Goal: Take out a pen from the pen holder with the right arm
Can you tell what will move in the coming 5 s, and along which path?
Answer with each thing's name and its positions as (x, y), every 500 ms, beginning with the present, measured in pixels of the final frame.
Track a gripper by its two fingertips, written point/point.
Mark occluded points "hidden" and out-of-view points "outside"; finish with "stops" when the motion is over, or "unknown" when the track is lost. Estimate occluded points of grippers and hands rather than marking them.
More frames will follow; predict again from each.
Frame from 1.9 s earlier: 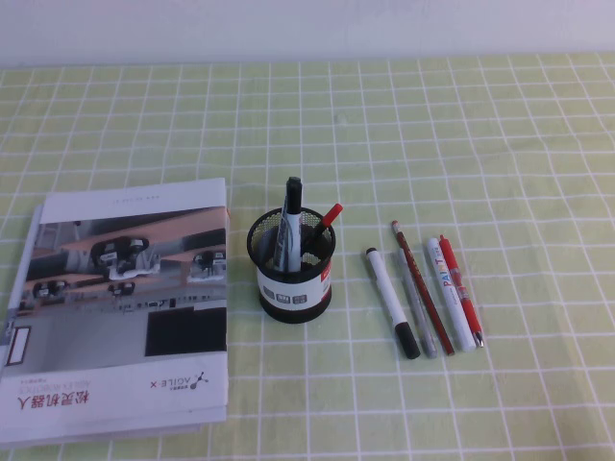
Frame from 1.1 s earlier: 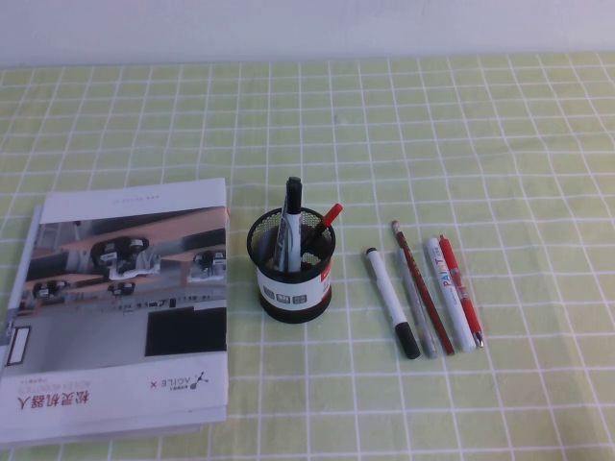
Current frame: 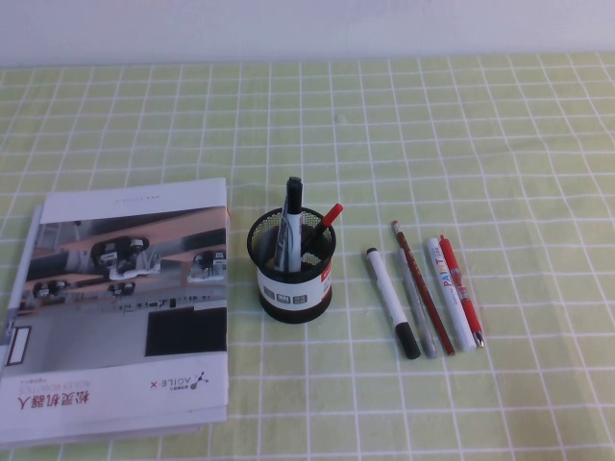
black robot gripper: outside outside outside outside (298, 255)/(359, 235) (278, 230)/(327, 216) (276, 226)/(316, 215) (282, 225)/(305, 218) (284, 225)/(300, 220) (284, 225)/(300, 220) (279, 226)/(305, 218)

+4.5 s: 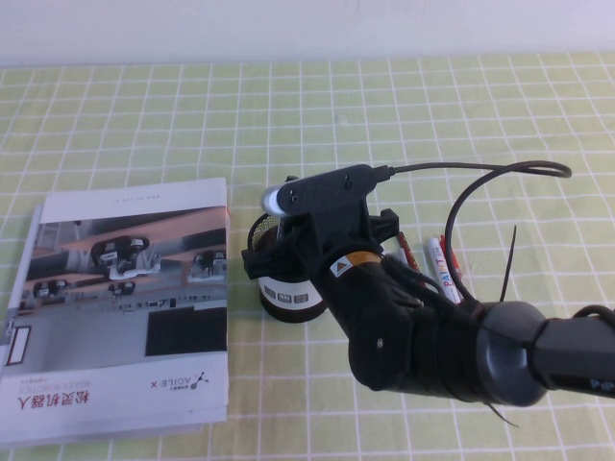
white marker with black cap: (292, 238) (292, 238) (292, 238) hidden hidden (290, 217) (345, 229) (412, 244) (480, 258) (482, 285) (480, 281)
black robot gripper: (284, 225)/(300, 220) (279, 226)/(305, 218) (273, 227)/(309, 217) (271, 227)/(305, 217) (279, 224)/(297, 219) (280, 204)/(295, 199) (332, 204)/(347, 199) (397, 210)/(413, 206) (463, 216)/(478, 212) (465, 249)/(480, 245) (464, 250)/(480, 246)

